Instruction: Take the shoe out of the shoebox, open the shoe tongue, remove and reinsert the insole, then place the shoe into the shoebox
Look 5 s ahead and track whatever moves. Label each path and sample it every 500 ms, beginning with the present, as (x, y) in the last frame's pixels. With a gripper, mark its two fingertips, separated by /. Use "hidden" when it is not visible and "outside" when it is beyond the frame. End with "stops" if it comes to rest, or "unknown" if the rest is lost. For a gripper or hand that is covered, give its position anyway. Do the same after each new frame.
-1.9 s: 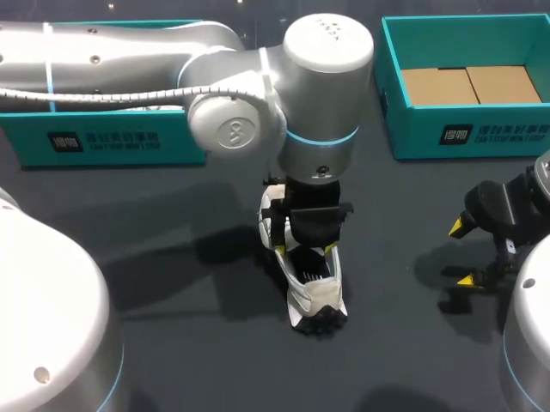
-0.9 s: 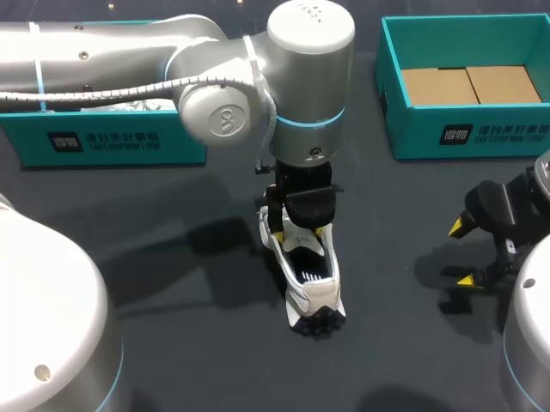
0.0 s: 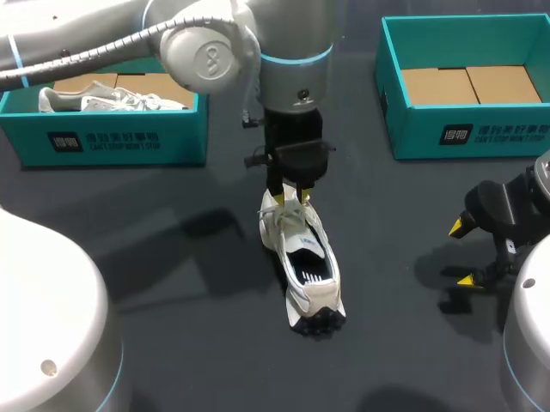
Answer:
robot's left gripper: (297, 202)/(282, 205) (306, 245)/(298, 246) (308, 245)/(299, 246) (321, 249)/(299, 253) (321, 231)/(268, 247) (322, 241)/(279, 273) (319, 244)/(298, 289) (310, 262)/(316, 310) (317, 276)/(335, 322) (319, 279)/(334, 324) (314, 287)/(326, 325)

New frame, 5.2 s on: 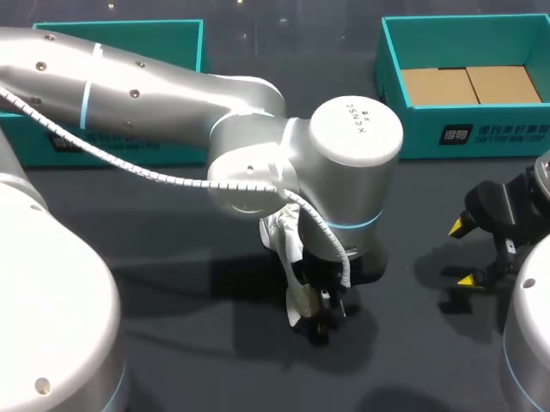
beige and white sneaker: (302, 260) (300, 255) (298, 233) (284, 177) (269, 144) (230, 92) (164, 50) (117, 27) (95, 17) (80, 10) (68, 5)
robot's left gripper: (313, 292)/(324, 329) (318, 310)/(323, 324) (314, 302)/(317, 311) (291, 234)/(292, 243) (271, 201)/(271, 210) (238, 149)/(239, 157) (151, 87)/(151, 93) (87, 51)/(84, 57) (76, 45)/(73, 51) (52, 21)/(49, 26) (44, 13)/(39, 17)

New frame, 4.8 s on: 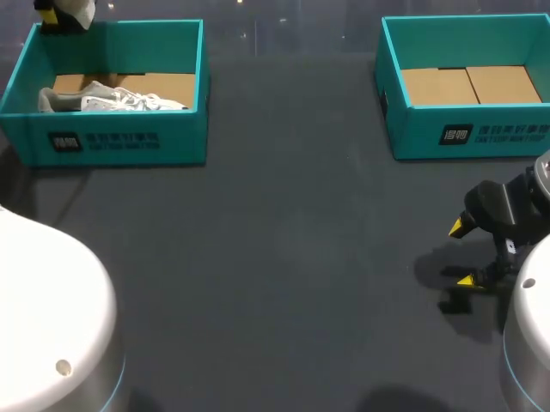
beige and white sneaker: (73, 6) (65, 4) (74, 5) (82, 12) (94, 30) (99, 42) (109, 52) (115, 60) (123, 66) (125, 72) (125, 74)
robot's left gripper: (54, 17)/(51, 22) (25, 12)/(18, 16) (21, 14)/(12, 17) (19, 13)/(9, 15) (22, 31)/(13, 31) (31, 45)/(22, 44) (44, 52)/(36, 51) (51, 59)/(43, 58) (62, 64)/(54, 63) (66, 73)/(58, 72) (69, 77)/(56, 75)

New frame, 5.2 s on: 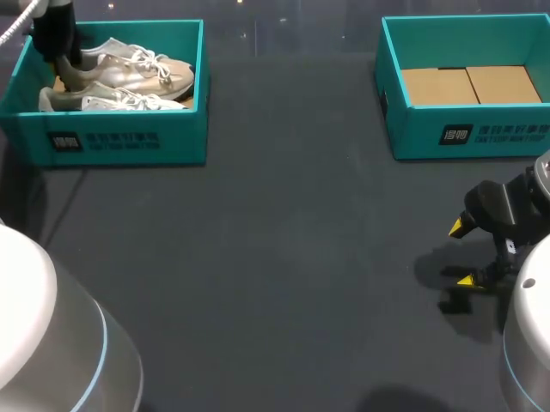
robot's left gripper: (72, 71)/(57, 70) (79, 54)/(44, 53) (63, 32)/(21, 34) (60, 36)/(17, 38) (58, 53)/(14, 54) (56, 76)/(12, 75) (61, 88)/(18, 88) (62, 102)/(27, 102) (63, 111)/(34, 111) (64, 120)/(37, 120) (52, 123)/(43, 123)

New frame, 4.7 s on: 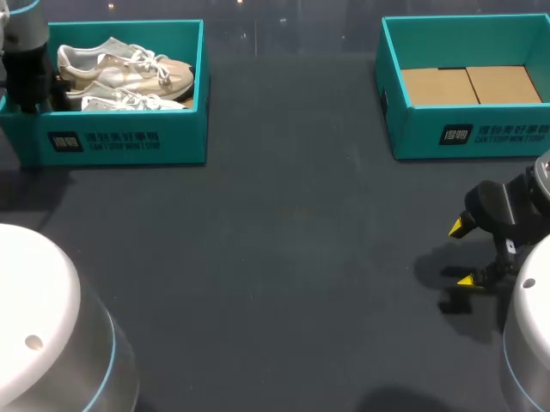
white and navy sneaker: (113, 110) (114, 106) (107, 100) (89, 69) (82, 31) (98, 19) (128, 27) (174, 77) (217, 137) (260, 197) (293, 238)
robot's left gripper: (62, 123)/(39, 123) (49, 122)/(42, 122) (39, 116)/(32, 116) (20, 80)/(12, 81) (11, 40)/(2, 40) (17, 21)/(8, 21) (50, 31)/(41, 31) (105, 87)/(95, 86) (146, 140)/(137, 140) (175, 194)/(167, 193) (207, 231)/(199, 230)

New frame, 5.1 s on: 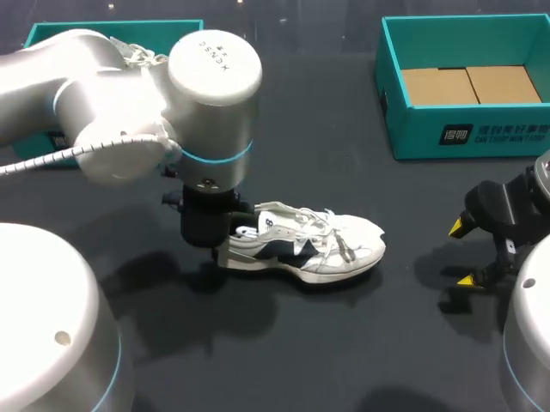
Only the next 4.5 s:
white and navy sneaker: (298, 244) (315, 246) (315, 251) stops
robot's left gripper: (211, 235)/(203, 234) (230, 238)/(222, 237) (233, 244)/(225, 243) (247, 236)/(216, 233) (225, 196)/(174, 206) (203, 189)/(152, 205) (189, 173)/(149, 198) (184, 190)/(158, 219) (179, 197)/(167, 229) (175, 212)/(169, 245)

